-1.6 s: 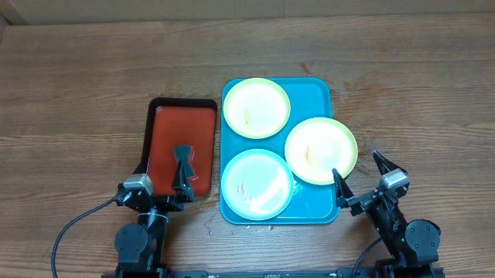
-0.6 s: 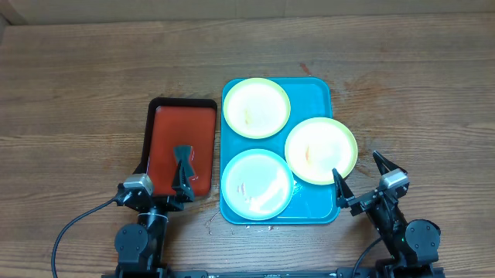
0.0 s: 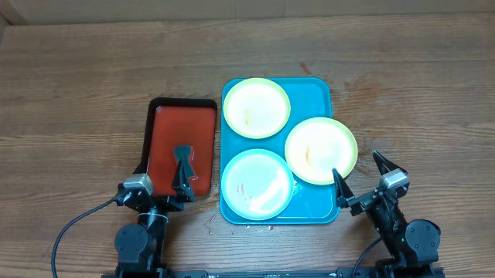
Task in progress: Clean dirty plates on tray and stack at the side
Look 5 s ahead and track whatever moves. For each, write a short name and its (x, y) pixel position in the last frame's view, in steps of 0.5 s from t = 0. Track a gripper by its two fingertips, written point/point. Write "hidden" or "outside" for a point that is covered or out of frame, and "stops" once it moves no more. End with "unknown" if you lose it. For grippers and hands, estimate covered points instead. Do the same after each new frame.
robot's left gripper: (143, 165)/(180, 162) (143, 165)/(180, 162) (143, 165)/(180, 162) (143, 165)/(180, 162) (143, 165)/(180, 162) (144, 165)/(181, 161) (144, 159)/(183, 157) (138, 140)/(181, 133) (147, 150)/(188, 142) (152, 153)/(192, 144) (152, 153)/(191, 145)
robot's right gripper: (334, 170)/(372, 153) (334, 170)/(372, 153) (334, 170)/(372, 153) (334, 170)/(372, 153) (334, 170)/(372, 153) (334, 170)/(372, 153) (336, 171)/(372, 149) (329, 126)/(365, 120) (288, 173)/(317, 173) (291, 187)/(299, 187) (292, 186)/(303, 185)

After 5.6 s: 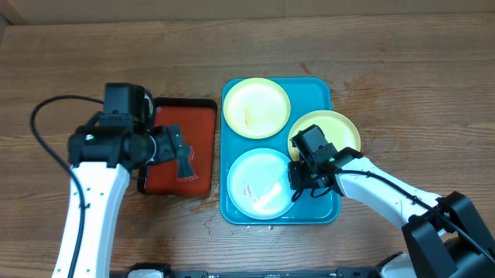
dark green and red sponge: (184, 162) (184, 163) (183, 164) (177, 155) (181, 153) (211, 144) (236, 164) (253, 174) (262, 176) (252, 178) (250, 161)
robot's left gripper: (142, 156)/(179, 145) (176, 170)/(185, 167) (181, 168)/(181, 168) (178, 159)/(178, 159) (178, 169)/(178, 169) (214, 145)/(215, 145) (257, 173)/(257, 173) (237, 181)/(237, 181) (271, 182)/(272, 182) (243, 191)/(243, 191) (255, 156)/(255, 156)

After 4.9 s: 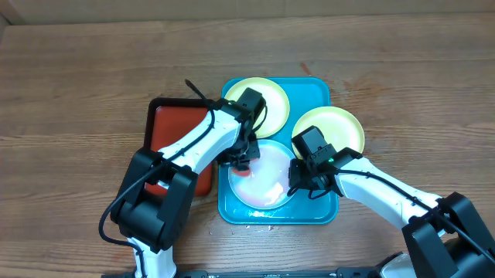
light blue plate: (263, 174) (264, 175) (264, 175) (264, 175) (265, 176) (262, 170) (214, 129) (184, 124) (180, 127) (181, 129) (181, 123)
dark green and red sponge: (244, 159) (275, 169) (245, 179) (219, 151) (178, 157) (179, 162) (179, 162) (179, 162) hidden hidden hidden
robot's left gripper: (243, 160)/(243, 160) (277, 175)/(277, 175) (240, 184)/(240, 184) (211, 149)/(211, 149) (176, 166)/(177, 165) (155, 156)/(191, 143) (127, 123)/(173, 106) (122, 134)/(169, 116) stops
robot's right gripper: (299, 179)/(299, 179) (301, 180)/(301, 180) (301, 180)/(301, 180) (301, 180)/(301, 180) (301, 180)/(301, 180) (304, 166)/(304, 166) (257, 113)/(257, 113) (228, 118)/(228, 118) (219, 123)/(219, 123) (217, 120)/(217, 120) (215, 115)/(215, 115)

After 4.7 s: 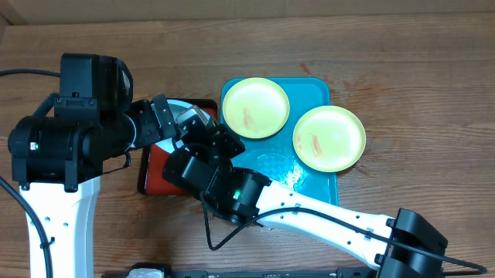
light blue plate: (181, 130) (181, 119) (182, 109) (183, 103) (186, 98) (190, 88) (190, 87) (224, 86) (343, 74) (401, 109) (403, 152)
robot's right gripper: (217, 120)/(217, 120) (219, 109)/(219, 108) (224, 101)/(224, 101) (224, 101)/(224, 101) (229, 92)/(229, 92) (230, 90)/(230, 90) (230, 89)/(230, 89) (263, 91)/(263, 91) (371, 82)/(371, 82) (461, 154)/(461, 154) (409, 182)/(417, 191)

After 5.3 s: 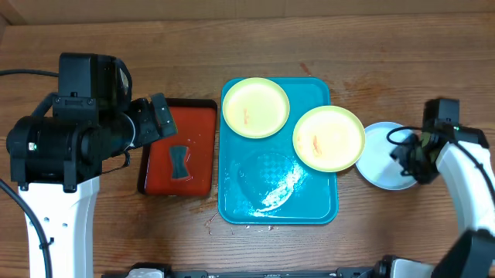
yellow-green plate: (329, 138) (329, 138) (329, 138) (317, 145) (291, 163) (284, 169) stops
dark green and red sponge: (179, 162) (179, 162) (179, 162) (179, 162) (179, 162) (179, 162) (180, 163) (180, 162) (181, 156) (178, 159) (182, 129)
robot's left gripper: (123, 134)/(170, 116) (123, 134)/(170, 116) (123, 133)/(170, 115) (125, 133)/(171, 115) (130, 135)/(175, 118) (148, 147)/(184, 135) (173, 166)/(185, 162) (180, 167)/(181, 167) (181, 162)/(181, 162) (179, 162)/(179, 162) (176, 132)/(176, 132)
robot's right gripper: (398, 161)/(414, 175) (358, 133)/(376, 140) (355, 138)/(371, 144) (360, 150)/(360, 150) (322, 171)/(322, 171) (321, 160)/(332, 162) (322, 153)/(335, 155) (332, 149)/(343, 151) (332, 154)/(342, 156) (314, 159)/(324, 159) (312, 165)/(321, 165)

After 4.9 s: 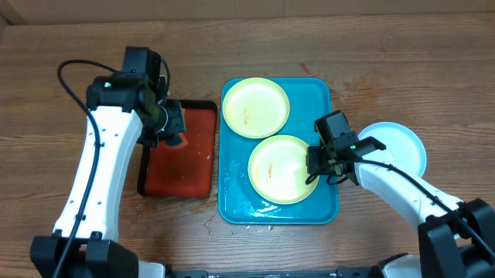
dark green and red sponge: (174, 130) (213, 123) (260, 133) (267, 145) (271, 157) (273, 169) (277, 178) (289, 174) (292, 170) (261, 171) (212, 150)
robot's left gripper: (173, 132)/(174, 132) (213, 125)/(214, 125) (274, 159)/(275, 159) (249, 165)/(249, 165) (294, 153)/(294, 153) (303, 178)/(303, 178) (261, 177)/(261, 176) (277, 154)/(277, 153) (297, 180)/(297, 180) (254, 173)/(254, 173) (218, 150)/(218, 150)
robot's right gripper: (310, 164)/(321, 164) (315, 168)/(316, 168) stops

